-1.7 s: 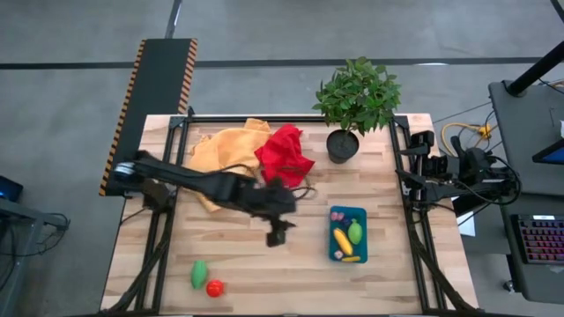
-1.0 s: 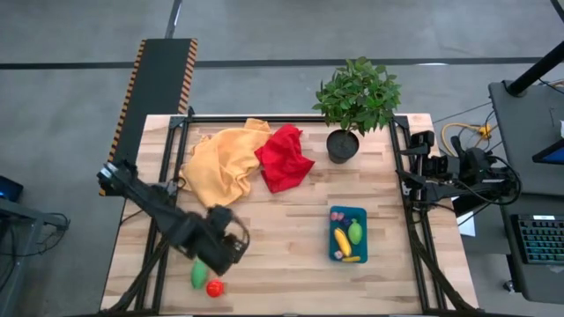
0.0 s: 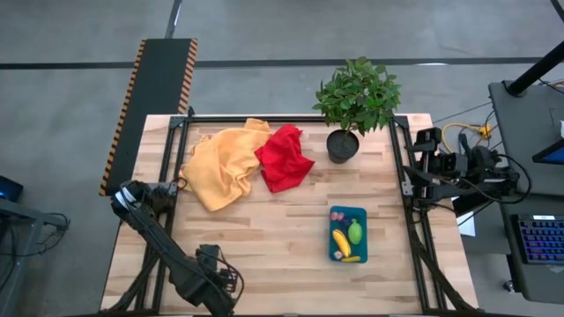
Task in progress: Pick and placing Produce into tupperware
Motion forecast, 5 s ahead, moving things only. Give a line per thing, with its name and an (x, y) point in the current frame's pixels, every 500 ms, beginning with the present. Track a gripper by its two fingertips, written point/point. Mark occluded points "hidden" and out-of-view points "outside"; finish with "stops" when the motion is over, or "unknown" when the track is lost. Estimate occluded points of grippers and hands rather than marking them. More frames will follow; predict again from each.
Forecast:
dark green oblong fruit: hidden hidden hidden hidden hidden (255, 214) (302, 196) (325, 200) (339, 210) (342, 230) (339, 234)
robot's left gripper: (199, 275)/(217, 279) (192, 265)/(210, 267) (189, 271)/(207, 273) (192, 271)/(209, 274) (193, 264)/(204, 266) (241, 216)/(251, 219) (308, 186)/(316, 194) (328, 190)/(334, 199) (352, 207)/(357, 217) (350, 211)/(356, 224) (350, 214)/(355, 227)

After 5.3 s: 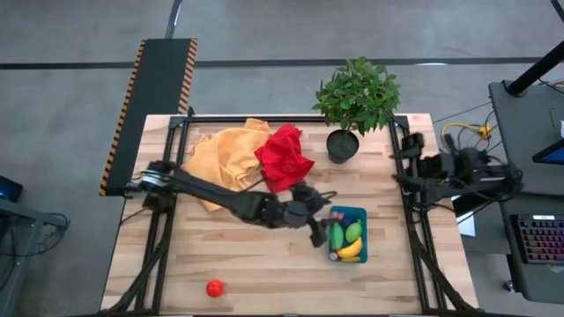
robot's left gripper: (331, 201)/(338, 216) (276, 219)/(283, 236) (230, 265)/(240, 277) (206, 282)/(219, 291) (200, 284)/(213, 293) (205, 292)/(225, 304) (205, 287)/(224, 300) (205, 283)/(224, 295) (209, 285)/(225, 296) (211, 286)/(222, 294) (221, 279)/(231, 288)
robot's right gripper: (393, 173)/(391, 156) (351, 190)/(348, 173) (339, 193)/(336, 177) stops

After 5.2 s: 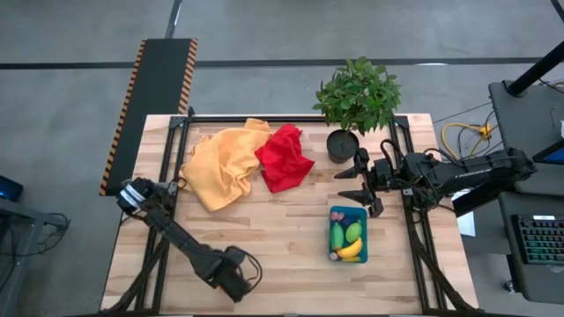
red tomato: hidden hidden hidden hidden (324, 211) (345, 217) (343, 220) (337, 220) stops
robot's left gripper: (225, 275)/(235, 284) (229, 270)/(239, 280) (259, 248)/(267, 259) (307, 216)/(312, 229) (329, 202)/(334, 215) (349, 210)/(352, 223) (346, 212)/(350, 225) (348, 210)/(351, 228) (360, 213)/(358, 229) (315, 212)/(313, 221) (263, 193)/(263, 197)
robot's right gripper: (338, 193)/(335, 178) (338, 193)/(335, 178) (339, 192)/(335, 178) (366, 191)/(359, 176) (375, 189)/(368, 174) (375, 189)/(368, 174) (375, 189)/(369, 174) (375, 189)/(369, 174) (379, 200)/(371, 184) (373, 195)/(367, 179) (363, 201)/(357, 186)

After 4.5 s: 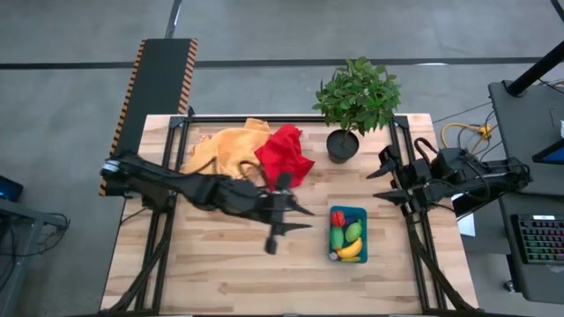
robot's left gripper: (315, 212)/(313, 221) (263, 193)/(263, 197) (218, 181)/(218, 181) (214, 171)/(214, 171) (217, 177)/(217, 177) (221, 184)/(221, 184) (223, 185)/(223, 185) stops
robot's right gripper: (373, 195)/(367, 179) (363, 201)/(357, 186) (357, 184)/(355, 168) (344, 179)/(344, 164) (332, 183)/(333, 168) (332, 182)/(332, 167) (332, 184)/(333, 171) (342, 185)/(342, 185) (349, 176)/(349, 176) (354, 179)/(354, 179) (353, 184)/(353, 184)

